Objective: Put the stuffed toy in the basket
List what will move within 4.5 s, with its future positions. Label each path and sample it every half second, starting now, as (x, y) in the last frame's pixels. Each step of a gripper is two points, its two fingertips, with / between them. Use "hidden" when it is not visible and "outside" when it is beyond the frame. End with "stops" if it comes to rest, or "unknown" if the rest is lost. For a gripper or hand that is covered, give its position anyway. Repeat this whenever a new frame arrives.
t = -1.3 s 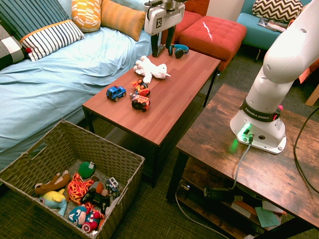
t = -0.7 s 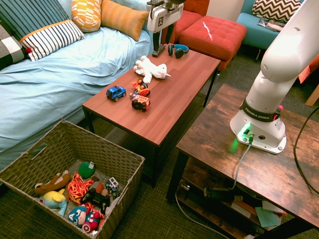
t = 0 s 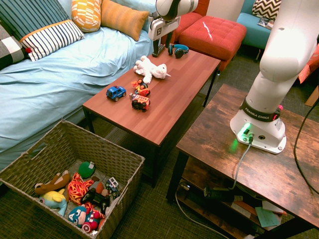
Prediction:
white plush unicorn: (151, 70) (151, 70) (151, 70) (150, 70) (149, 71) (146, 69) (131, 63) (105, 76) (84, 104) (66, 129)
gripper: (166, 48)/(156, 54) (165, 59)/(156, 65) (160, 65)/(152, 72) (157, 68)/(149, 74) (155, 69)/(149, 75) (153, 70)/(149, 73) (138, 63)/(137, 64) (111, 78)/(109, 80) (94, 102)/(92, 104) (71, 134)/(69, 136)

